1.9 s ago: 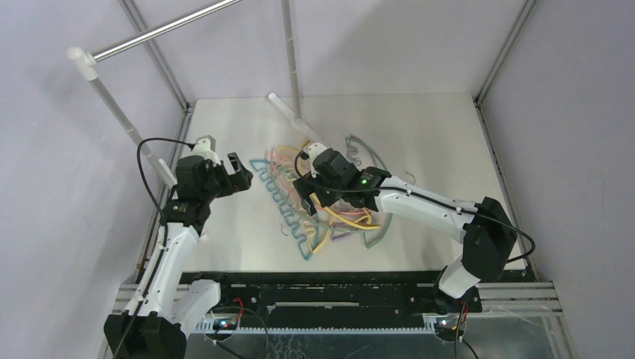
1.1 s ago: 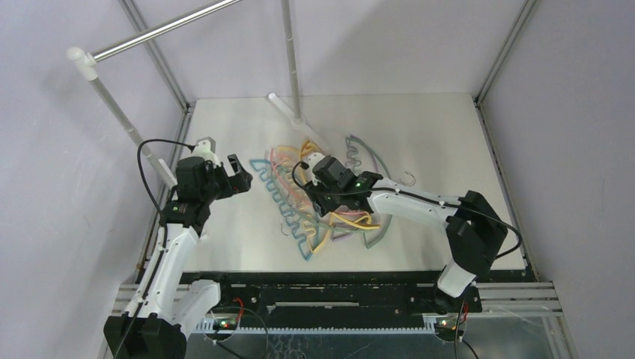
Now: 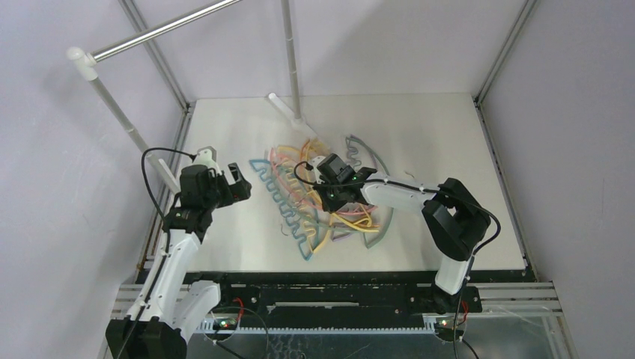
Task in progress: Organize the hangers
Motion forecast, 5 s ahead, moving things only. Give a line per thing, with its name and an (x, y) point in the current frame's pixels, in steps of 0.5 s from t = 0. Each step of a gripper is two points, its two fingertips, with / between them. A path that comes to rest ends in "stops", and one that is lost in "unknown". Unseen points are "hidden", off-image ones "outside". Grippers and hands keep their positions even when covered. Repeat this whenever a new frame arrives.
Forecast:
smooth yellow hanger: (332, 189) (322, 169) (291, 151) (261, 133) (242, 130) (240, 128) (242, 128) (210, 131) (184, 107) (177, 84) (183, 63)
robot's left gripper: (223, 192)/(249, 185) (219, 191)/(245, 183) (229, 181)/(253, 177) (240, 173)/(262, 171) (242, 168)/(264, 164) (255, 161)/(270, 158) (267, 159)/(269, 159) (231, 156)/(233, 155) (210, 138)/(212, 137) (201, 114)/(203, 112) (208, 93)/(210, 92)
robot's right gripper: (325, 208)/(325, 208) (316, 182)/(316, 182) (282, 140)/(282, 140) (246, 140)/(246, 140) (233, 141)/(233, 141) (230, 145)/(230, 145) (241, 141)/(241, 141) (277, 117)/(284, 120) (293, 121)/(300, 124) (302, 118)/(309, 121) (312, 117)/(320, 122)

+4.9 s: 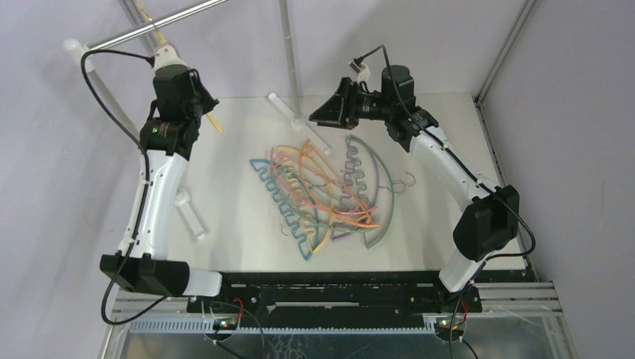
smooth yellow hanger: (178, 64) (215, 55) (241, 53) (240, 62) (242, 62) (250, 61) (253, 53) (252, 50) (229, 56) (215, 62) (217, 69)
orange hanger: (332, 190) (332, 190) (332, 190) (332, 190) (332, 190) (332, 191) (332, 191) (333, 181) (294, 156) (277, 153) (297, 178)
robot's left gripper: (204, 93)/(206, 92) (240, 84)/(242, 83) (257, 77)/(266, 75) (240, 85)/(269, 81) (217, 99)/(248, 95) (201, 107)/(233, 102) (202, 120)/(233, 115) (199, 122)/(231, 118) (211, 134)/(240, 132) (226, 155)/(251, 153) (229, 159)/(254, 157)
robot's right gripper: (311, 117)/(318, 121) (324, 113)/(331, 119) (329, 114)/(339, 121) (321, 138)/(338, 142) (308, 197)/(326, 186) (316, 211)/(328, 203) (311, 200)/(315, 198) (315, 188)/(315, 188) (274, 131)/(274, 131) (260, 138)/(260, 138) (281, 159)/(281, 159)

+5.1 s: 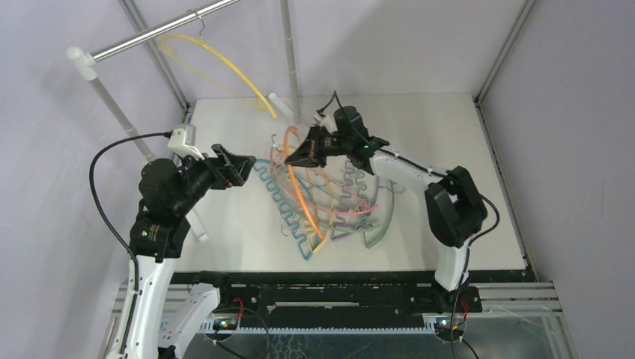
smooth yellow hanger: (217, 70) (224, 78) (212, 83) (205, 76) (210, 77) (209, 80) (212, 81) (219, 79) (225, 76) (227, 72) (228, 69)
orange hanger: (301, 182) (324, 130) (294, 96) (286, 100) (287, 103) (278, 108) (243, 114) (218, 115) (185, 127) (174, 132) (180, 126)
robot's left gripper: (229, 159)/(254, 157) (234, 155)/(258, 153) (244, 147)/(268, 150) (271, 146)/(294, 152) (277, 142)/(301, 146) (296, 148)/(298, 148) (261, 164)/(264, 165) (246, 153)/(249, 153) (200, 167)/(203, 168) (213, 177)/(216, 177) (212, 154)/(215, 153)
robot's right gripper: (287, 161)/(287, 161) (314, 113)/(314, 113) (281, 95)/(281, 95) (271, 97)/(271, 97) (272, 96)/(272, 96) (270, 102)/(270, 102) (294, 122)/(307, 126) (308, 133)/(325, 134) (306, 137)/(324, 138) (309, 135)/(327, 137) (322, 130)/(339, 133)

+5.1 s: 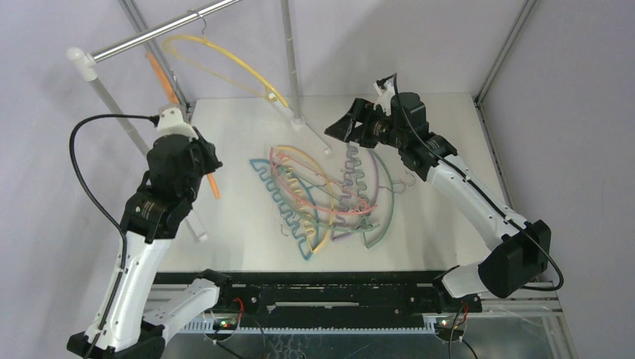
smooth yellow hanger: (228, 68) (228, 69) (228, 70) (236, 66) (252, 60) (273, 55) (286, 51) (284, 51) (284, 51) (282, 50) (279, 49)
orange hanger: (182, 125) (192, 100) (202, 75) (218, 61) (239, 59) (255, 54) (265, 54) (268, 55) (273, 52) stops
robot's left gripper: (209, 146)/(211, 145) (214, 111)/(217, 110) (225, 89)/(227, 88) (239, 78)/(241, 77) (258, 71)/(260, 70) (278, 65)/(279, 65) (282, 66)/(295, 62) (265, 61)/(288, 55) (251, 84)/(275, 81) (242, 138)/(266, 136) (243, 169)/(267, 166)
robot's right gripper: (327, 130)/(344, 134) (337, 125)/(353, 131) (346, 119)/(361, 126) (353, 116)/(366, 125) (357, 115)/(369, 124) (362, 112)/(374, 121) (361, 114)/(374, 125) (357, 113)/(371, 124) (346, 133)/(365, 140) (342, 176)/(358, 176) (318, 222)/(329, 216)

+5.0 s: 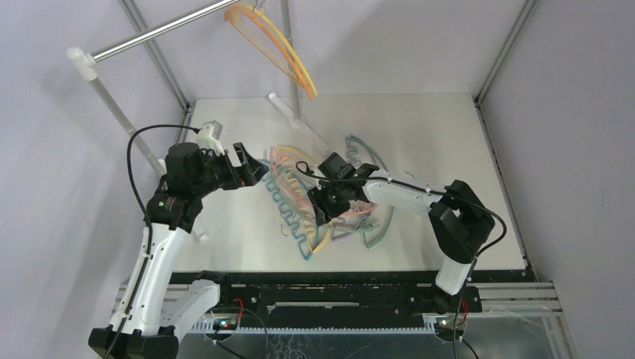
pink hanger: (315, 188) (315, 188) (315, 188) (310, 182) (267, 149) (246, 156) (248, 146) (235, 154) (204, 148) (191, 111) (193, 93)
robot's left gripper: (243, 171)/(267, 167) (243, 181)/(266, 176) (244, 181)/(267, 177) (243, 183)/(265, 181) (241, 189)/(263, 187) (245, 185)/(266, 180) (247, 180)/(259, 177) (251, 177)/(253, 177) (214, 169)/(216, 168) (203, 136)/(205, 135) (205, 119)/(207, 118)
robot's right gripper: (319, 223)/(329, 216) (318, 214)/(328, 206) (319, 215)/(326, 210) (298, 194)/(298, 194) (254, 153)/(254, 153) (233, 155)/(233, 155) (230, 148)/(230, 148) (235, 148)/(237, 150) (262, 144)/(271, 145) (287, 159)/(297, 160) (301, 161)/(312, 162)

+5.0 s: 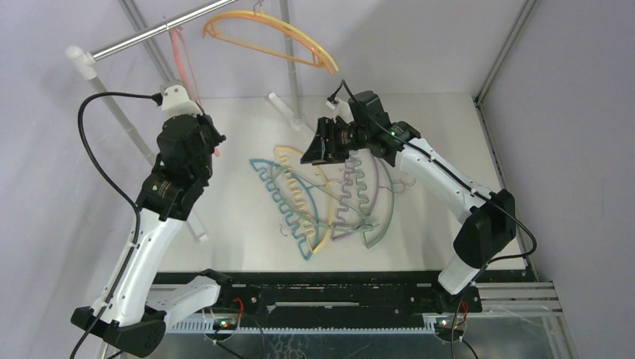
smooth yellow hanger: (277, 40) (281, 40) (296, 34) (280, 48) (295, 44) (288, 40) (286, 37) stops
orange hanger: (271, 40) (275, 41) (292, 35) (270, 50) (287, 44) (280, 42) stops
pink hanger: (193, 92) (215, 68) (243, 54) (253, 56) (262, 61) (267, 49) (266, 45) stops
pale green hanger: (317, 201) (317, 201) (317, 201) (317, 201) (317, 201) (317, 201) (317, 201) (317, 201) (317, 201) (316, 196) (313, 184)
robot's left gripper: (205, 118)/(207, 117) (225, 86)/(228, 85) (251, 78)/(253, 77) (257, 82)/(265, 80) (250, 83)/(282, 78) (248, 95)/(280, 94) (240, 141)/(270, 140) (232, 164)/(261, 161) (232, 169)/(260, 165) (227, 172)/(255, 167) (230, 172)/(256, 168)
robot's right gripper: (302, 161)/(312, 162) (316, 160)/(326, 163) (335, 156)/(345, 160) (335, 155)/(344, 159) (334, 156)/(344, 160) (328, 171)/(341, 172) (308, 218)/(319, 212) (316, 223)/(325, 216) (316, 224)/(322, 219) (314, 221)/(314, 221) (293, 159)/(293, 159)

